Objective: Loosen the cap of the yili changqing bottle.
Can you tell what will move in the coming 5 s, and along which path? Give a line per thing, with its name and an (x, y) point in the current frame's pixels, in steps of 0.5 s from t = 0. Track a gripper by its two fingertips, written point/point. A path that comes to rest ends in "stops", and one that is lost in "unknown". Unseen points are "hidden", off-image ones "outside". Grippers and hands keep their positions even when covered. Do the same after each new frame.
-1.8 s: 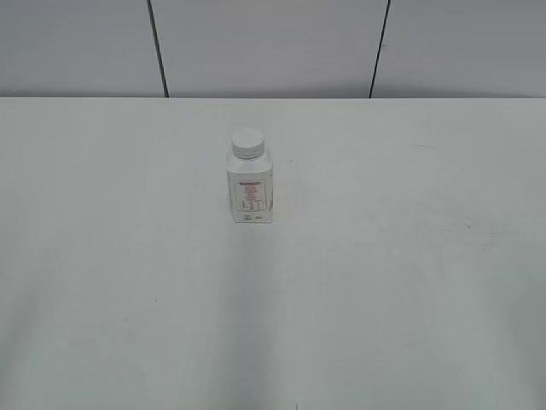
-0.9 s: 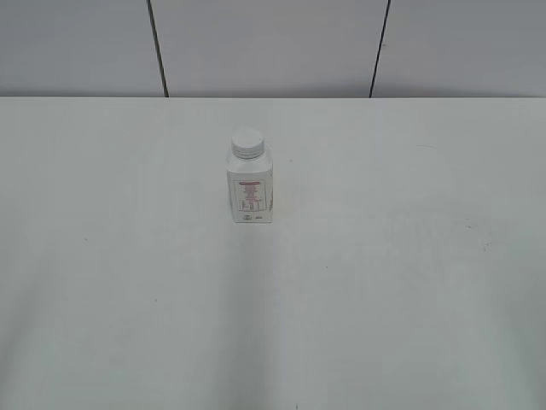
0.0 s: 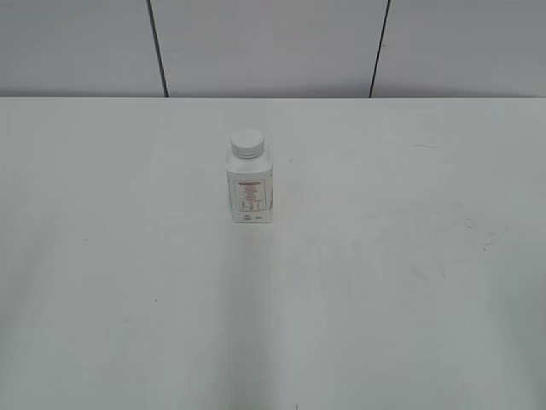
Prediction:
robot's left gripper: outside outside outside outside/(1, 93) (79, 128)/(114, 150) (145, 156)/(159, 184) (190, 153)/(199, 182) (227, 166)/(234, 196) (244, 161)/(252, 191) (250, 167)/(255, 187) (250, 168)/(255, 186)

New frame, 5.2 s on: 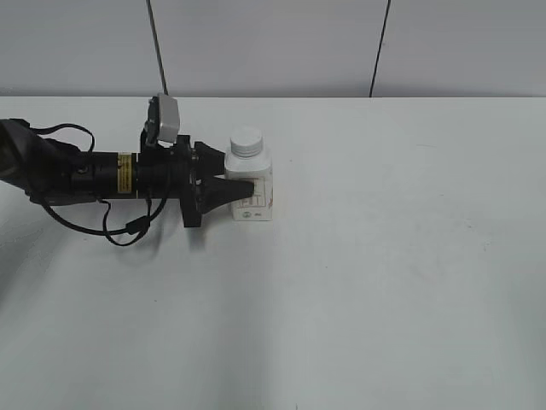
white plastic bottle: (249, 181) (250, 184) (251, 188) (251, 192) (251, 195) (251, 197) stops
white bottle cap: (247, 140) (247, 144) (248, 148) (248, 151) (248, 154) (248, 155) (248, 156) (249, 156) (250, 157) (249, 158) (247, 150)
robot's left gripper: (250, 168)/(255, 186) (252, 173)/(255, 192) (253, 179)/(255, 198) (253, 184)/(254, 203) (253, 190)/(253, 209) (253, 191)/(253, 210) stops
robot's right gripper: outside outside outside (423, 90)/(448, 69) (288, 120)/(311, 98) (243, 133)/(276, 117) (226, 153)/(269, 142) (225, 163)/(266, 152) (232, 163)/(259, 156) (242, 170)/(247, 147) (246, 169)/(243, 145)

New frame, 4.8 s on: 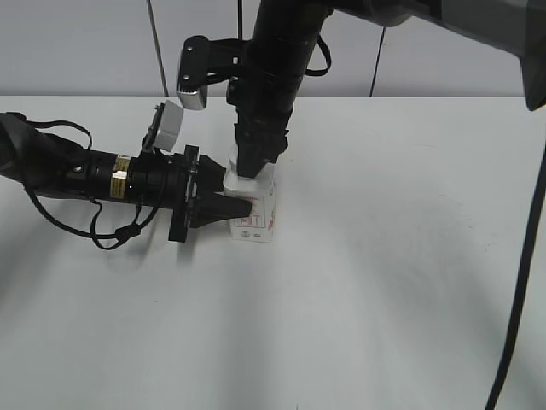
white bottle cap: (247, 157) (247, 134) (268, 103) (335, 98) (433, 178) (423, 214) (414, 220) stops
robot's left gripper: (252, 195)/(252, 213) (252, 197)/(251, 216) (252, 199)/(251, 217) (252, 199)/(251, 218) (252, 200)/(251, 218) (252, 200)/(251, 218) (250, 202)/(248, 228) (217, 182)/(214, 212) (143, 75)/(158, 103) outside/(23, 52) outside/(6, 110)
robot's right gripper: (246, 170)/(243, 146) (246, 145)/(242, 119) (251, 111)/(278, 99) (330, 94)/(361, 89) (431, 186)/(461, 184) (401, 221)/(427, 219) (387, 214)/(430, 213) (402, 170)/(445, 171) (436, 112)/(482, 103) (483, 71)/(531, 46) (517, 77)/outside

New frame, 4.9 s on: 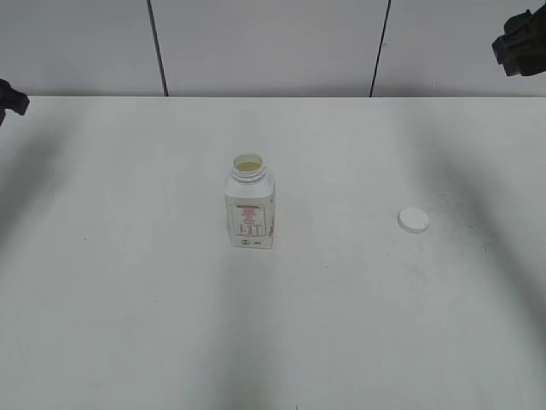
robot's left gripper: outside outside/(5, 108) outside outside outside outside outside stops
robot's right gripper: (508, 69)/outside outside outside outside outside outside outside outside outside outside outside

